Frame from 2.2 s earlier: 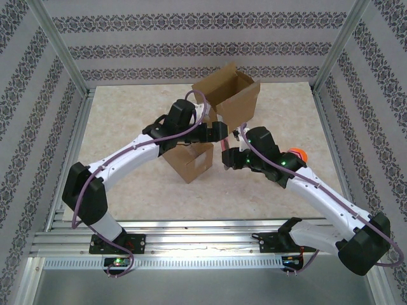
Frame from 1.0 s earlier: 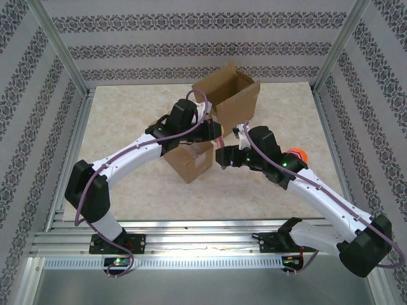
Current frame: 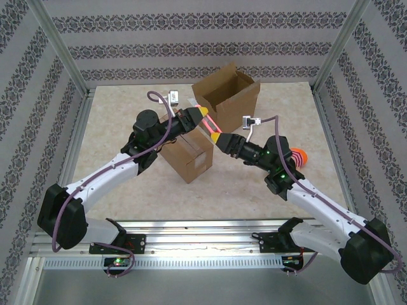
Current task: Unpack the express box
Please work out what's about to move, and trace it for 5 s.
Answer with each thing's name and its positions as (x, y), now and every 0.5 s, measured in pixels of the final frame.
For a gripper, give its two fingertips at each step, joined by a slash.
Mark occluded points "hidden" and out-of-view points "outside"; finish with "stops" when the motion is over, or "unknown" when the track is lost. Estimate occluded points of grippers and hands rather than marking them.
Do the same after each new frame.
pink utility knife: (209, 125) (208, 121) (207, 121) (207, 120) (207, 119) (208, 116) (202, 112) (196, 114) (191, 120) (185, 123) (179, 126)
robot's left gripper: (205, 110)/(206, 110) (204, 108)/(204, 108) (204, 109)/(204, 109) (203, 108)/(204, 108) (201, 109)/(203, 107) (165, 111)/(176, 106) (146, 137)/(161, 126) (159, 149)/(171, 137) (163, 149)/(172, 137) stops
robot's right gripper: (212, 135)/(215, 136) (212, 133)/(214, 134) (211, 132)/(212, 132) (211, 131)/(212, 131) (211, 130)/(211, 131) (213, 126)/(214, 126) (207, 121)/(210, 120) (202, 125)/(204, 124) (197, 129)/(200, 127) (191, 132)/(194, 130) (183, 132)/(186, 130)

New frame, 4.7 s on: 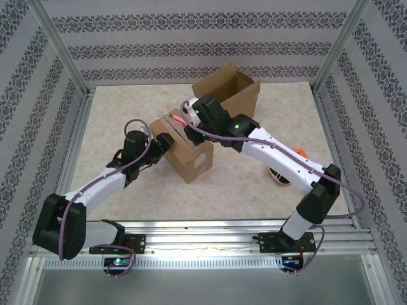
pink utility knife: (183, 123) (176, 127) hidden hidden hidden hidden hidden hidden hidden hidden hidden
robot's right gripper: (188, 131)/(191, 129) (182, 132)/(185, 130) (178, 130)/(181, 128) (176, 129)/(179, 127) (176, 130)/(179, 127) (180, 132)/(183, 130) (182, 134)/(185, 132) (183, 136)/(186, 135) (188, 141)/(191, 140) (190, 145)/(193, 144) (194, 153)/(198, 152)

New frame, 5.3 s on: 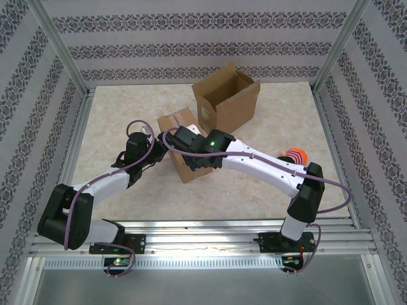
taped cardboard box: (186, 144) (186, 144) (186, 144) (186, 144) (186, 143) (186, 143) (187, 146) (189, 149) (191, 151) stops
robot's left gripper: (167, 147)/(174, 137) (167, 146)/(174, 137) (167, 146)/(174, 137) (167, 146)/(174, 136) (159, 132)/(169, 123) (143, 108)/(155, 101) (151, 114)/(163, 108) (149, 127)/(161, 121) (148, 137)/(160, 131) (138, 136)/(155, 128) (153, 122)/(168, 120)
robot's right gripper: (197, 156)/(200, 155) (201, 165)/(204, 163) (205, 173)/(208, 171) (213, 177)/(217, 176) (246, 172)/(250, 172) (234, 165)/(238, 165) (223, 159)/(226, 159) (229, 153)/(233, 153) (234, 148)/(237, 148) (239, 143)/(242, 143) (246, 143)/(249, 143)

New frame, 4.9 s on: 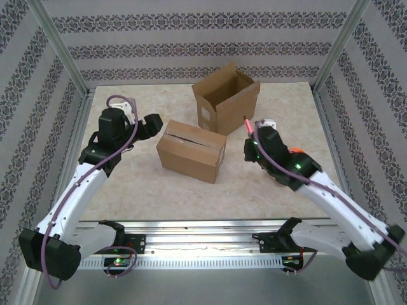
pink utility knife: (251, 134) (233, 127) (224, 123) (221, 123) (219, 123) (219, 127) (219, 130) stops
robot's left gripper: (144, 123)/(160, 119) (197, 128)/(208, 137) (209, 121)/(219, 131) (217, 113)/(223, 119) (219, 112)/(220, 114) (221, 114)/(221, 115) (222, 119)/(223, 119) stops
robot's right gripper: (249, 142)/(253, 143) (229, 140)/(231, 140) (225, 137)/(227, 137) (221, 137)/(222, 136) (220, 137)/(221, 136) (224, 137)/(226, 135) (221, 139)/(221, 135) (215, 141)/(215, 138) (213, 137)/(214, 136) (214, 139)/(215, 137) (216, 140)/(216, 139)

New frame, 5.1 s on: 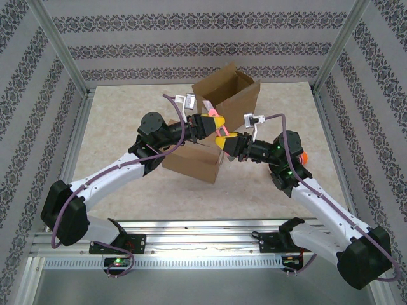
pink utility knife: (219, 130) (226, 136) (232, 142) (238, 148) (244, 156) (241, 156) (228, 147) (226, 142) (232, 145) (232, 156) (232, 158)
robot's left gripper: (223, 119)/(223, 119) (209, 115)/(217, 121) (161, 118)/(182, 115) (157, 128)/(178, 125) (164, 127)/(184, 125) (167, 130)/(186, 130) (165, 130)/(185, 130) (156, 133)/(177, 131) (156, 133)/(177, 131) (160, 131)/(181, 130) (160, 131)/(181, 130)
robot's right gripper: (216, 140)/(216, 139) (218, 138)/(219, 138) (225, 142)/(225, 141) (233, 157)/(234, 158) (238, 161)/(240, 162) (235, 161)/(238, 162) (222, 151)/(225, 152) (217, 148)/(220, 149) (234, 146)/(236, 147) (228, 162)/(230, 163) (228, 163)/(230, 164)

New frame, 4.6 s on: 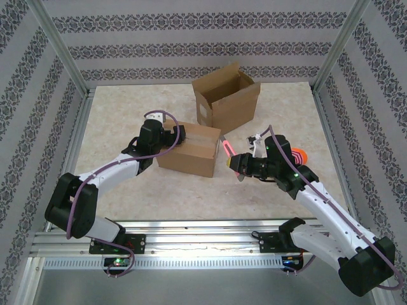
pink utility knife: (232, 158) (232, 158) (231, 156) (230, 156) (229, 156) (228, 157) (227, 158) (227, 159) (226, 161) (225, 163) (225, 164)
robot's right gripper: (227, 163)/(229, 164) (228, 163)/(230, 164) (227, 162)/(229, 163) (226, 161)/(228, 162) (224, 161)/(226, 162) (223, 161)/(225, 163) (222, 163)/(224, 164) (221, 164)/(223, 165) (220, 168)/(222, 170) (219, 169)/(221, 170) (218, 171)/(219, 172)

